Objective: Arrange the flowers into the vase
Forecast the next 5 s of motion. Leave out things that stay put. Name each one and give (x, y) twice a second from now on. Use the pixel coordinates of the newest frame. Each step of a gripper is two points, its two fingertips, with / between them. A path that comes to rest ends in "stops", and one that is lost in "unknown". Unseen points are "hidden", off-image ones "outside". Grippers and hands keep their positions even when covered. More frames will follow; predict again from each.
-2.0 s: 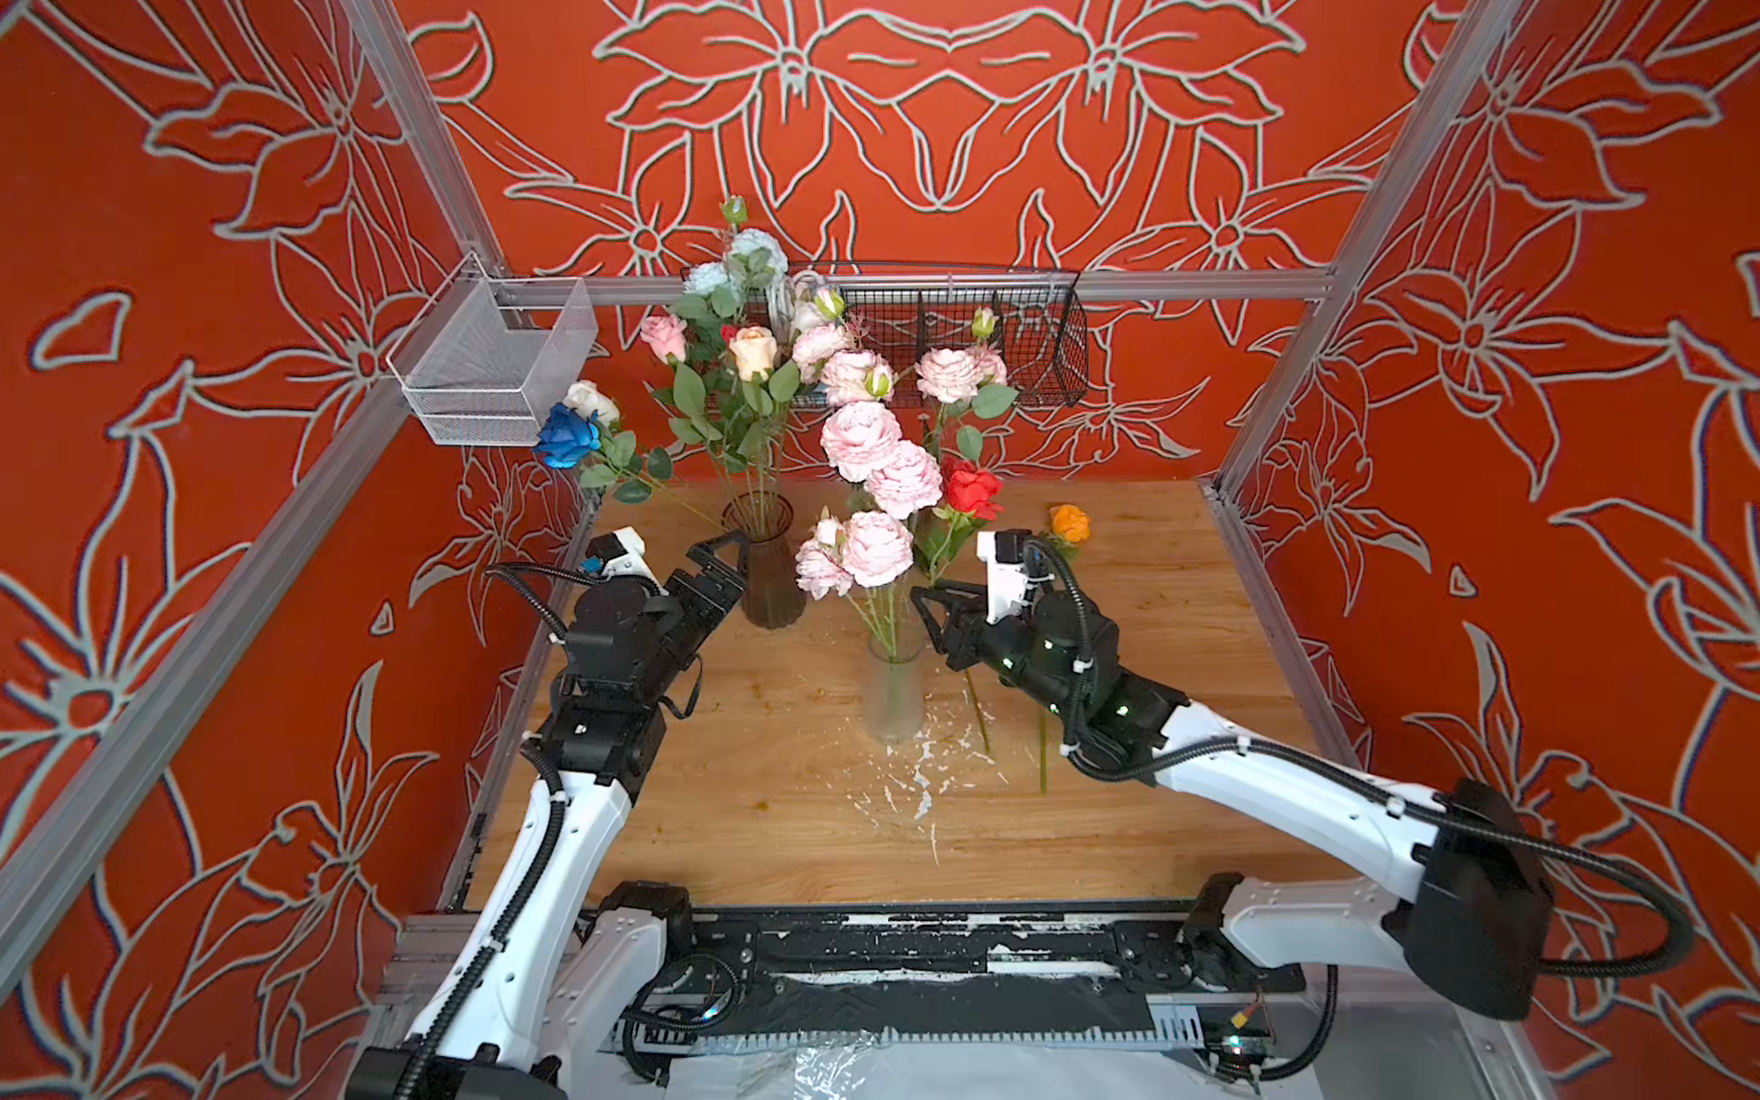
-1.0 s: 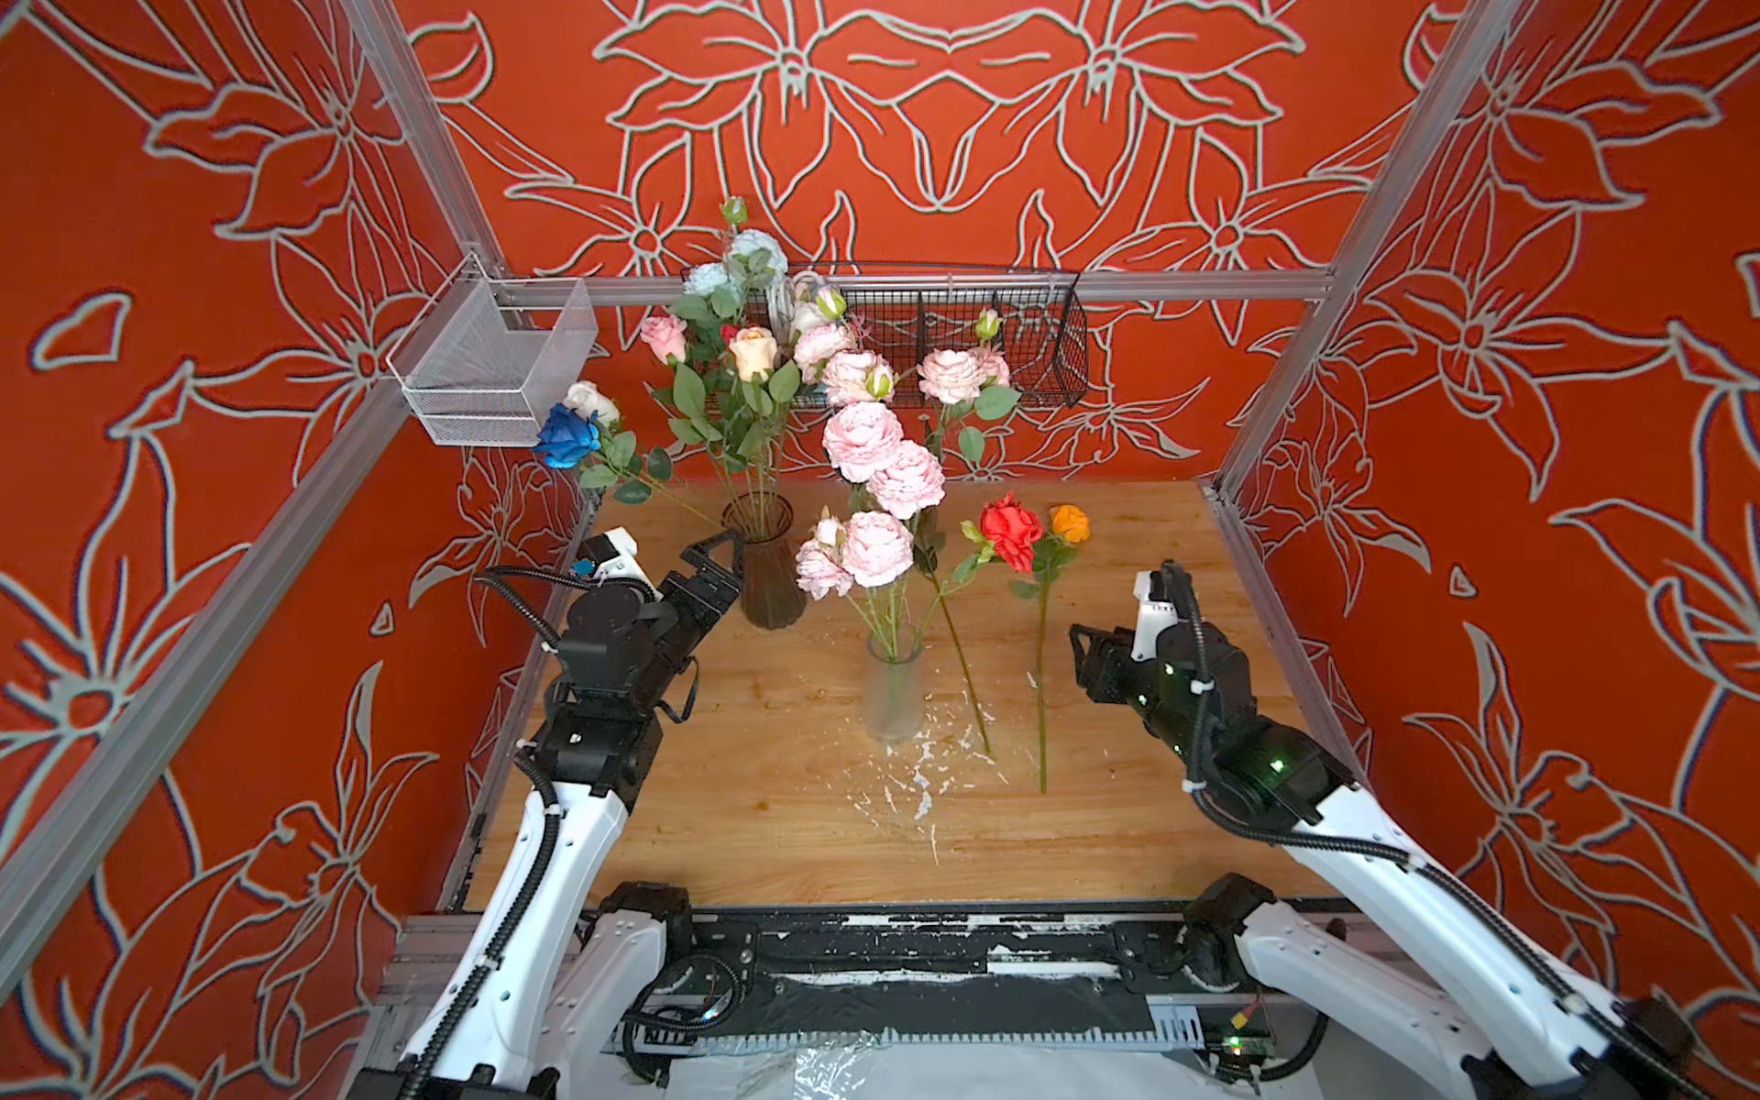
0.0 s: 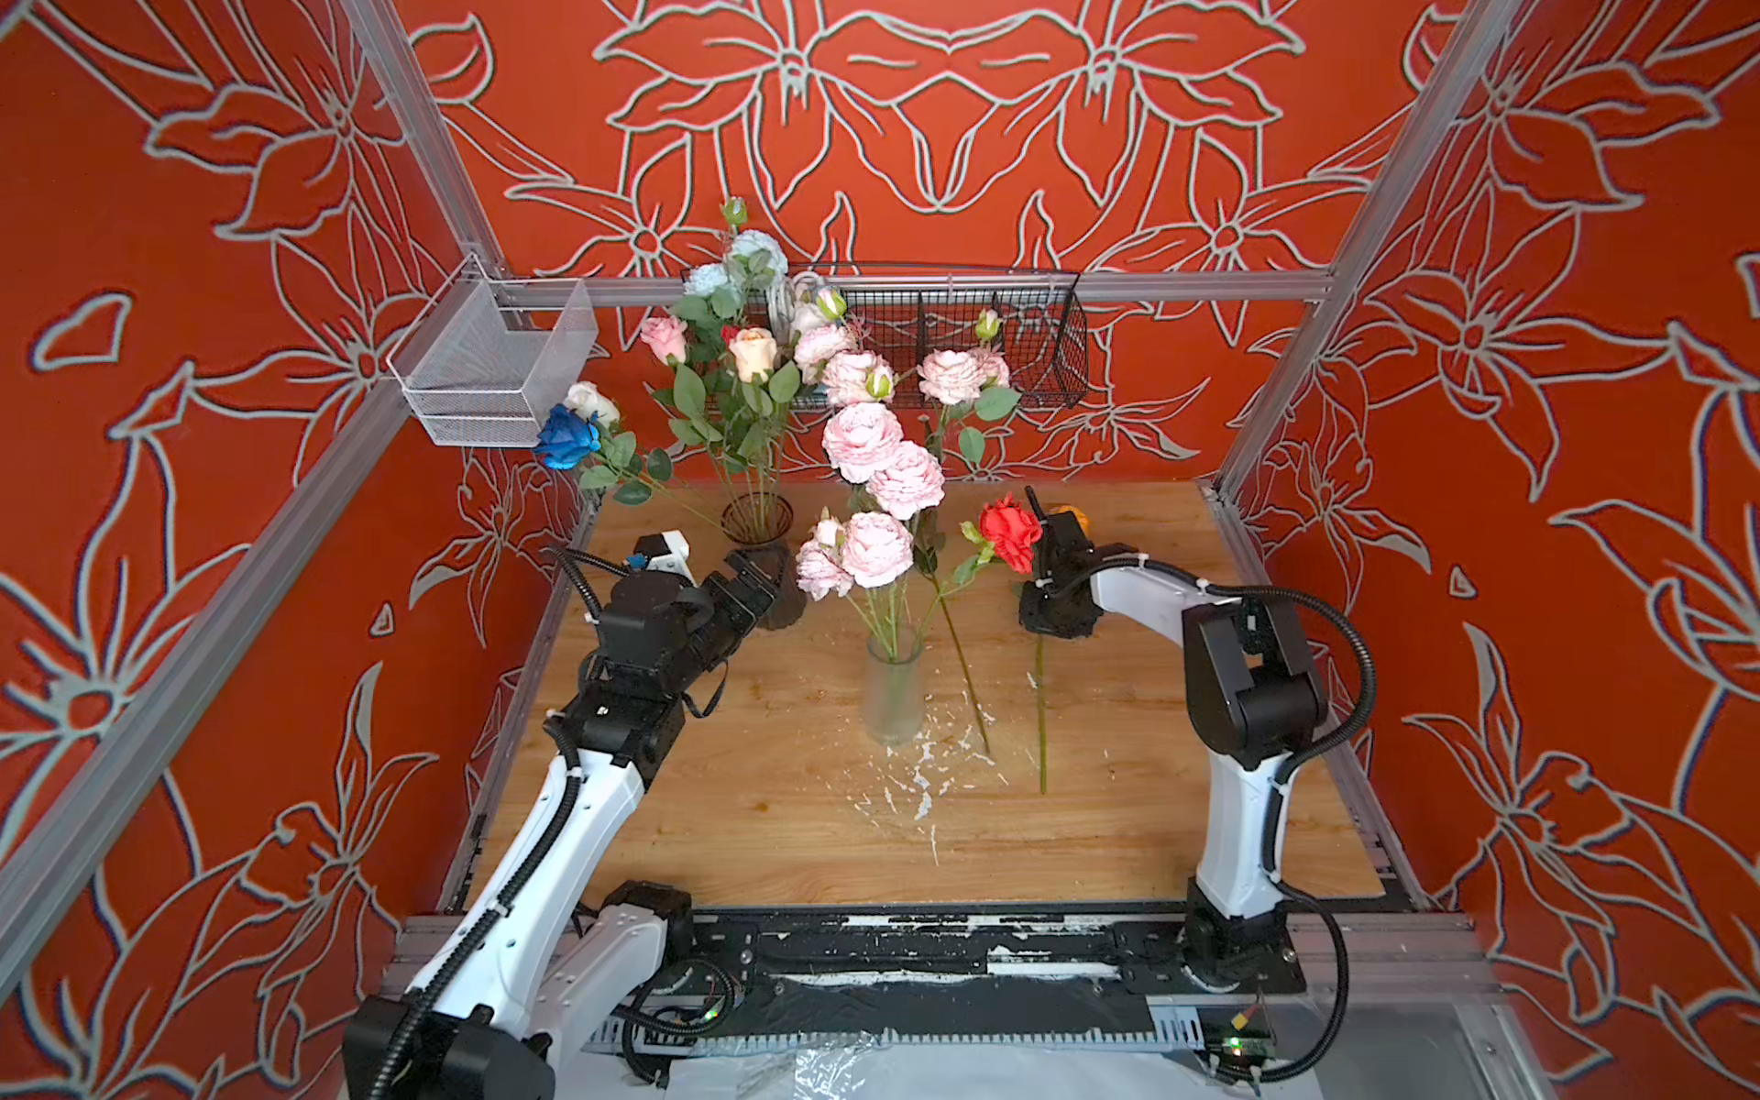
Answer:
yellow rose: (1048, 621) (1071, 608) (1117, 565) (1085, 507) (995, 444) (935, 454) (930, 533) stops
robot's left gripper: (754, 591)/(785, 549) (744, 589)/(774, 545) (726, 582)/(759, 539) (694, 578)/(728, 534) (682, 576)/(710, 530) (682, 574)/(705, 527) (684, 575)/(707, 527) (688, 576)/(710, 527) (699, 578)/(721, 529) (697, 635)/(727, 589) (705, 746)/(726, 699)
robot's right gripper: (1035, 623)/(1046, 625) (1060, 622)/(1061, 623) (1088, 621)/(1089, 621) (1075, 524)/(1075, 524) (928, 459)/(928, 459) (898, 530)/(917, 520) (935, 537)/(965, 523) (1015, 527)/(1050, 513) (1092, 607)/(1123, 608) (993, 603)/(1022, 603) (942, 591)/(961, 589)

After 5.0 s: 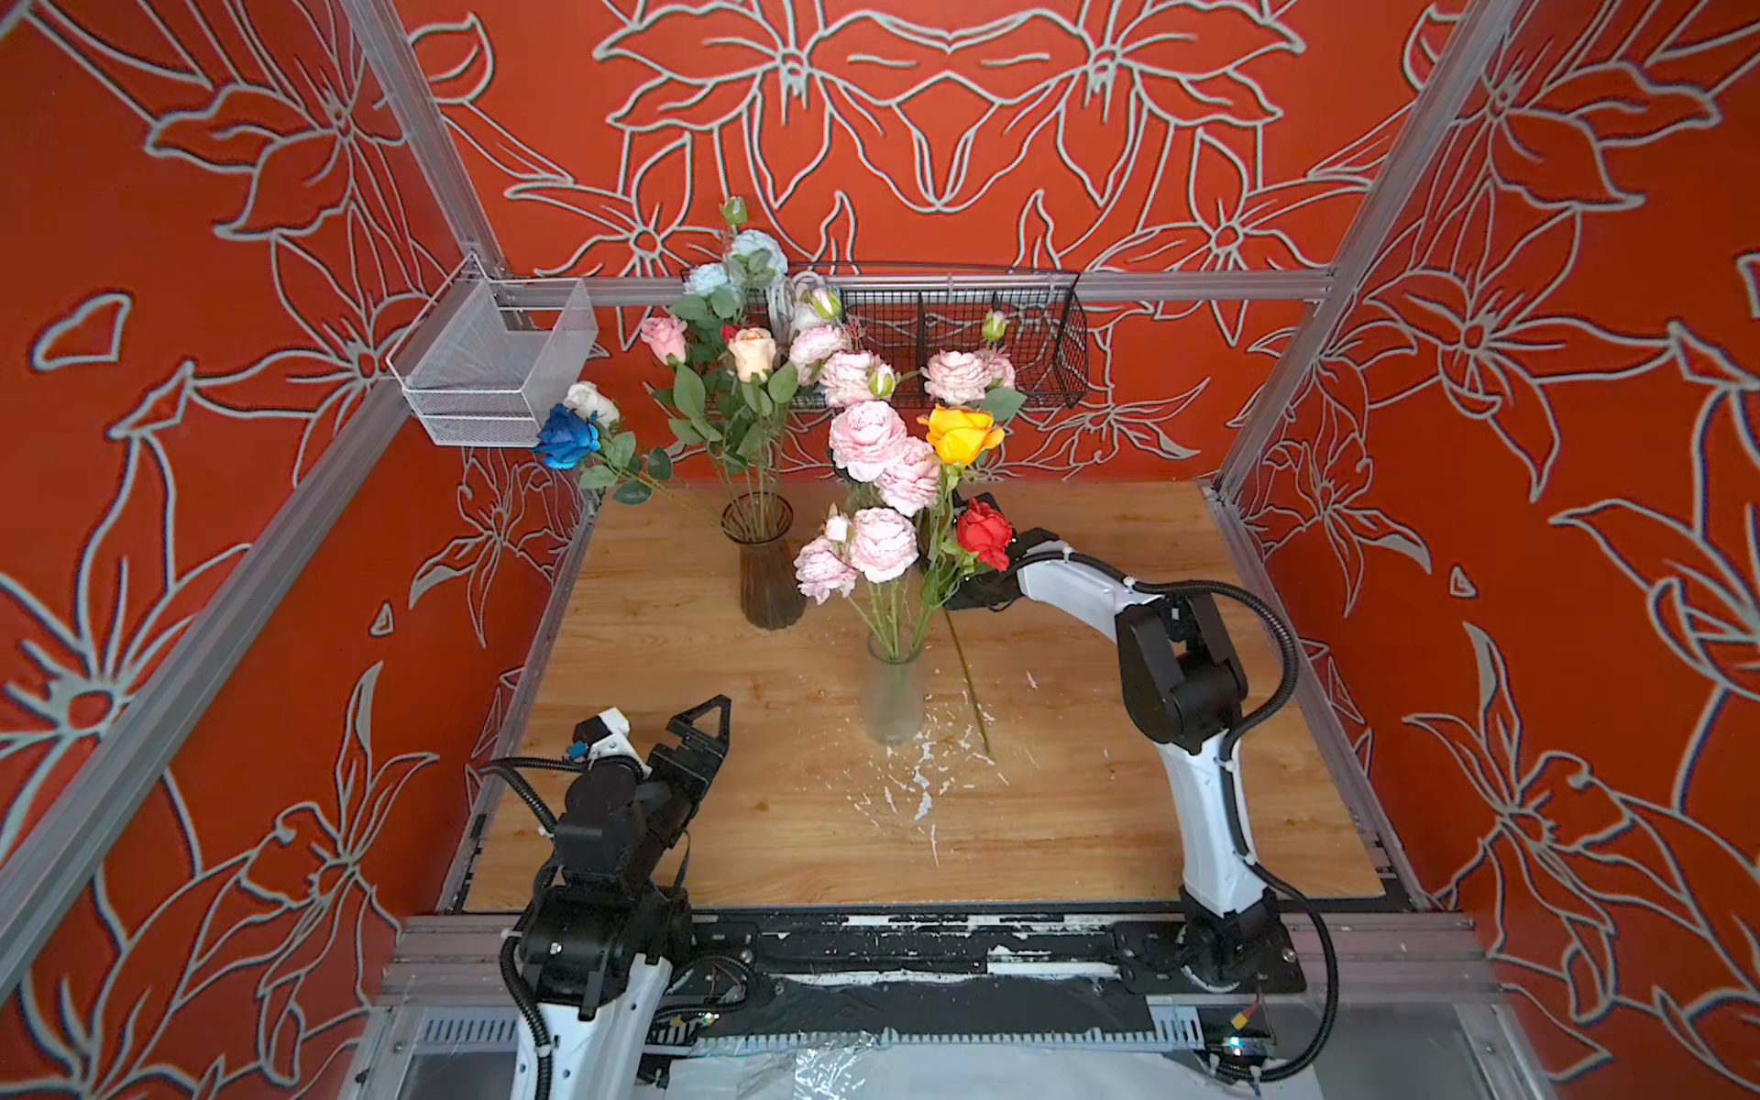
crimson rose: (946, 608) (954, 605) (1037, 641) (1056, 680) (1063, 690) (1064, 693) (1065, 690) (1071, 673) (1070, 572) (1021, 471) (907, 454)
robot's left gripper: (705, 747)/(727, 700) (713, 756)/(736, 706) (715, 757)/(735, 707) (723, 748)/(739, 702) (731, 753)/(747, 708) (737, 760)/(753, 714) (741, 759)/(753, 712) (734, 741)/(747, 693) (728, 732)/(744, 686) (723, 724)/(740, 680) (719, 712)/(737, 667)
robot's right gripper: (942, 593)/(961, 592) (949, 602)/(959, 601) (1034, 644)/(1034, 644) (1064, 661)/(1064, 661) (1087, 648)/(1087, 648) (1050, 658)/(1070, 658) (1051, 667)/(1057, 667) (1072, 641)/(1073, 641) (1089, 604)/(1090, 603) (997, 500)/(997, 499) (902, 458)/(903, 456)

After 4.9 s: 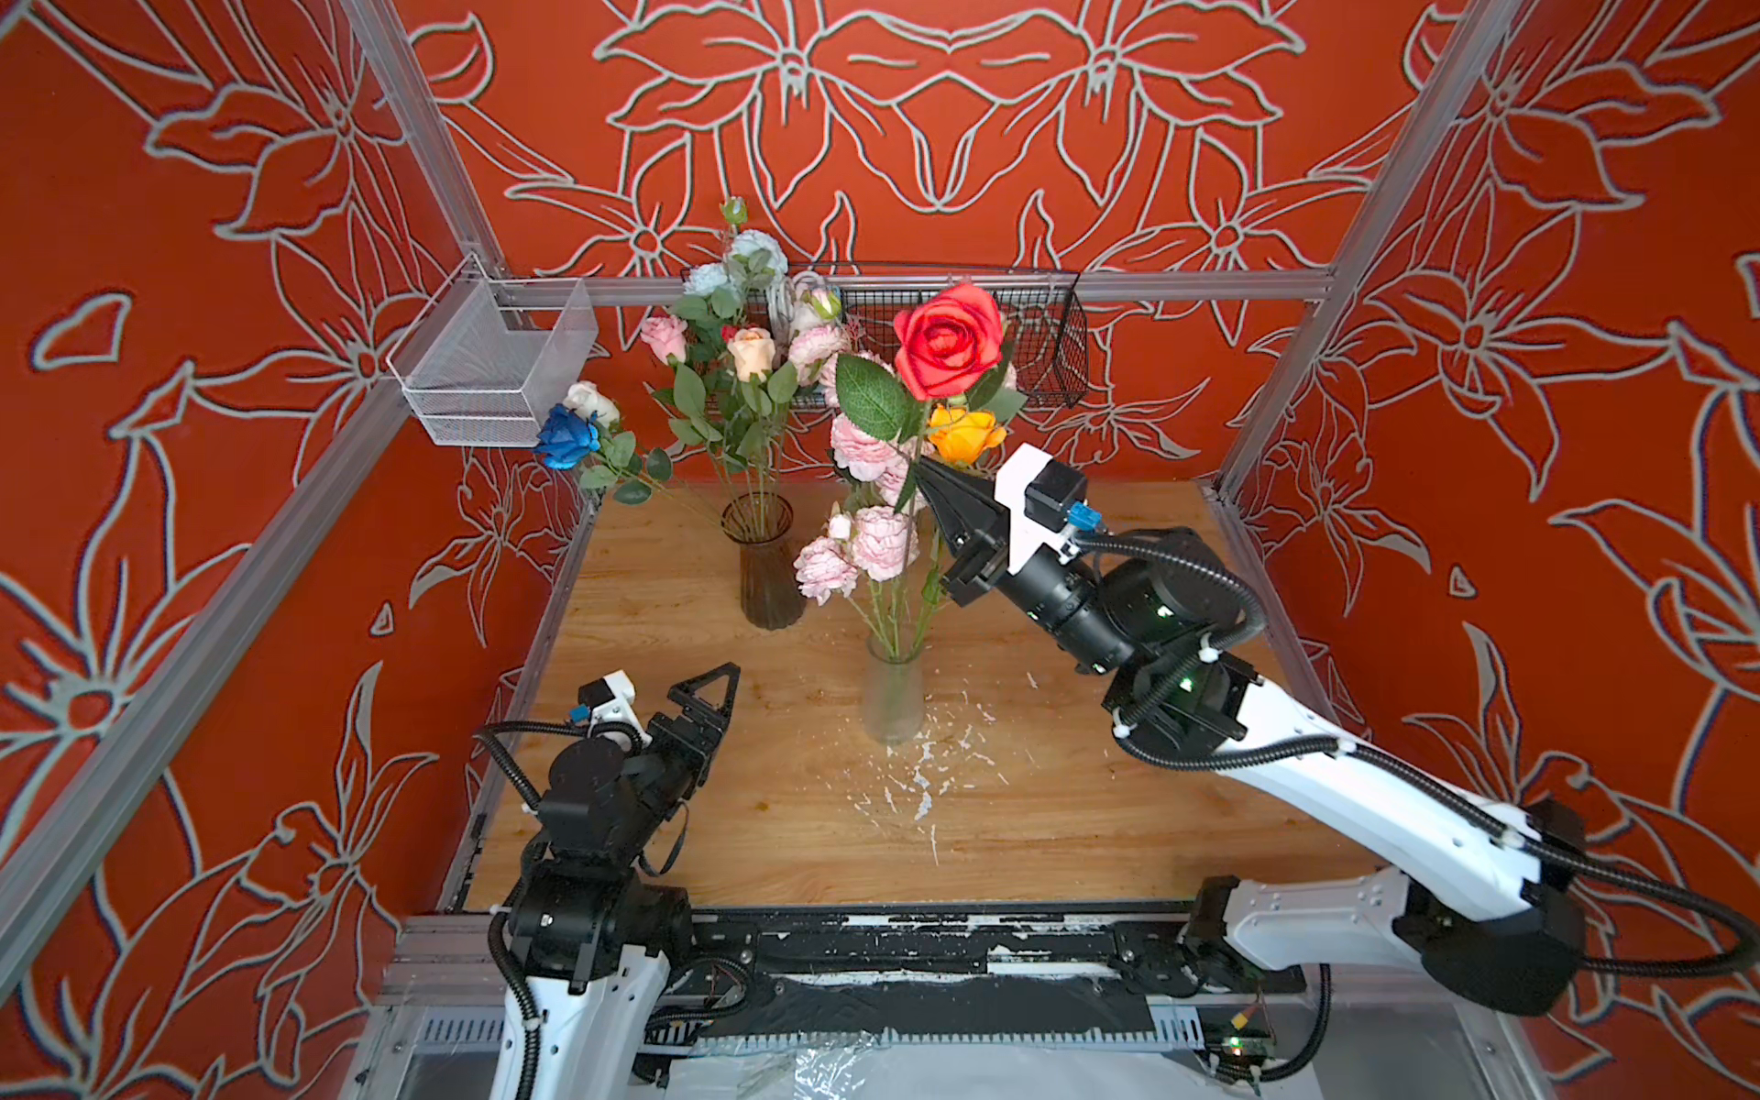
crimson rose: (916, 440) (872, 509) (880, 583) (885, 616) (902, 626) (923, 637) (941, 646) (941, 644) (941, 643) (945, 642) (963, 636)
robot's left gripper: (719, 713)/(737, 668) (718, 714)/(736, 668) (718, 714)/(737, 668) (738, 721)/(760, 671) (765, 716)/(793, 671) (765, 706)/(795, 663) (765, 707)/(798, 665) (777, 718)/(815, 678) (799, 726)/(841, 692) (816, 725)/(858, 694) (825, 720)/(868, 690)
robot's right gripper: (912, 462)/(913, 461) (886, 523)/(886, 522) (884, 578)/(910, 555) (906, 585)/(935, 559) (930, 582)/(957, 561) (951, 600)/(987, 577) (1018, 574)/(1064, 546) (1159, 590)/(1211, 580) (1172, 691)/(1220, 698) stops

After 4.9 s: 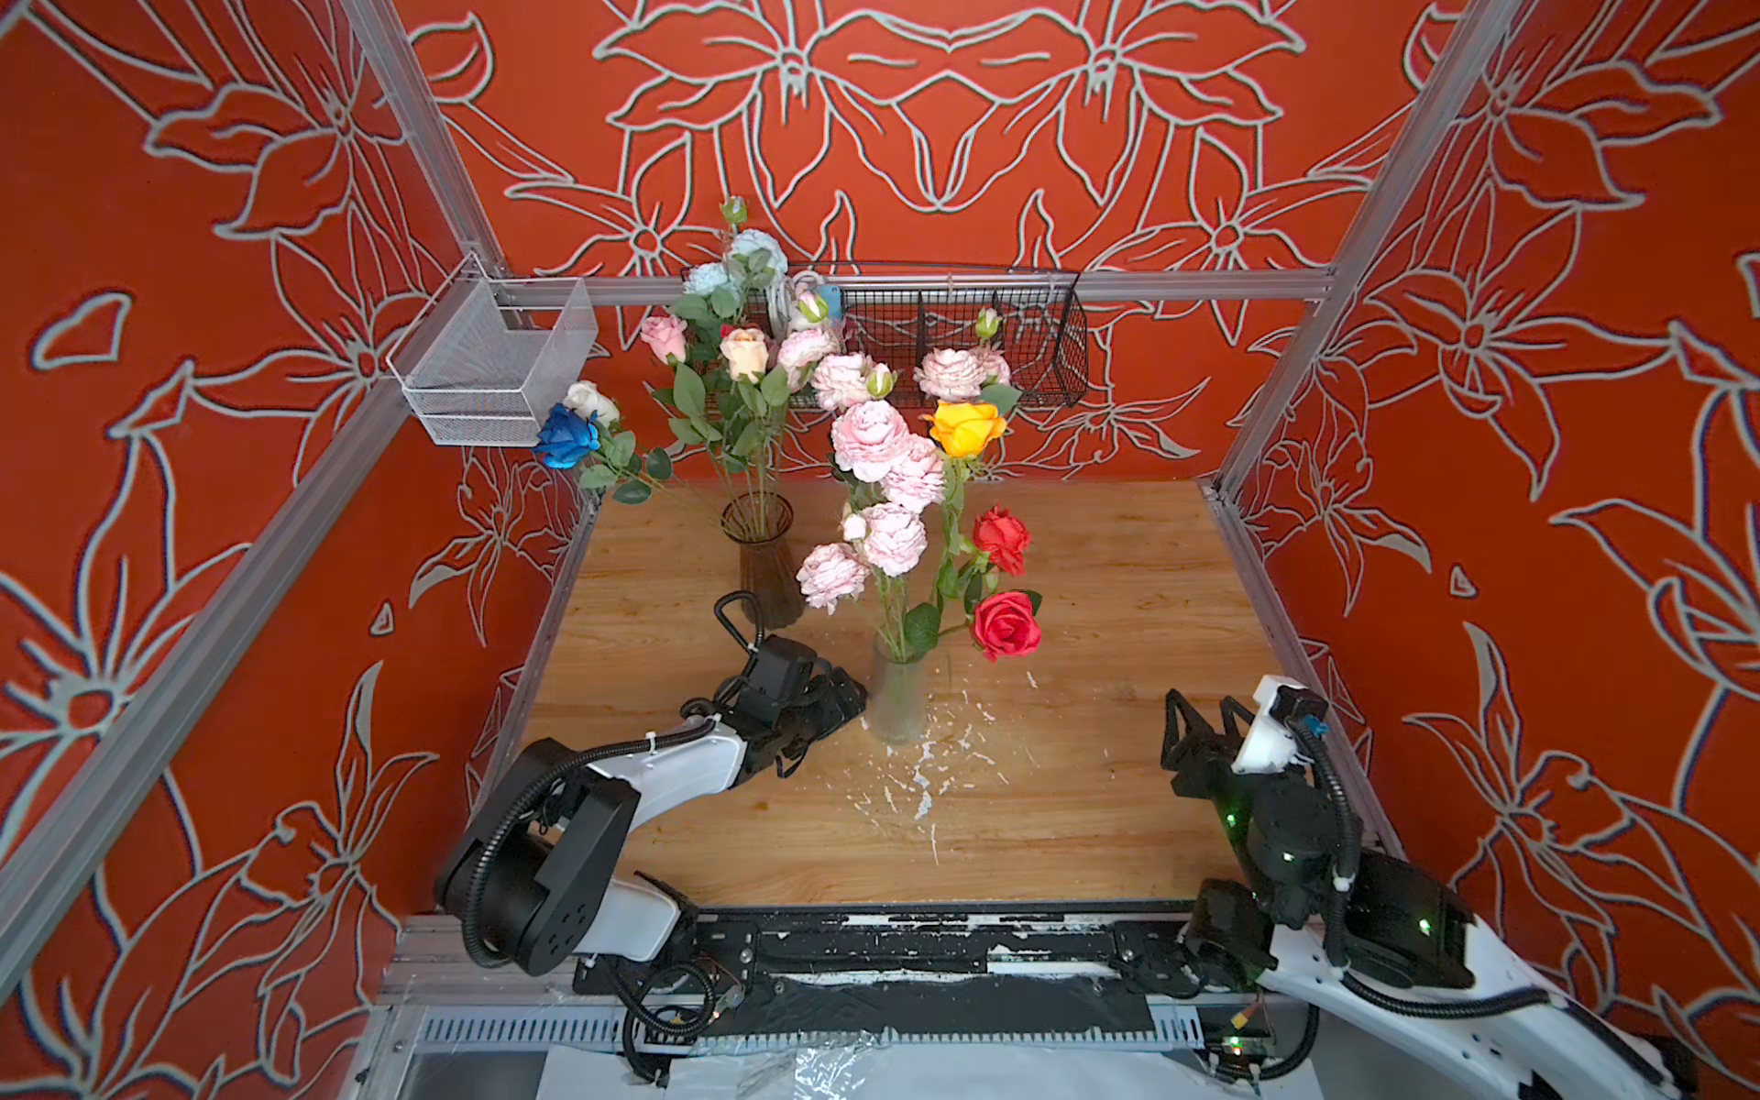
crimson rose: (957, 638) (979, 630) (1009, 612) stops
tall pale pink flower spray: (888, 443) (877, 446) (856, 454) stops
robot's left gripper: (823, 722)/(866, 692) (832, 720)/(876, 692) (846, 709)/(892, 684) (777, 690)/(837, 669) (706, 660)/(779, 644) (712, 640)/(784, 647) (671, 662)/(738, 659) stops
robot's right gripper: (1172, 691)/(1221, 699) (1172, 691)/(1221, 698) (1161, 688)/(1211, 695) (1143, 684)/(1221, 696) (1097, 697)/(1178, 690) (1135, 666)/(1214, 661) (1141, 662)/(1211, 662) (1137, 648)/(1206, 651) (1156, 646)/(1224, 657) (1115, 651)/(1177, 653) (1107, 641)/(1170, 639)

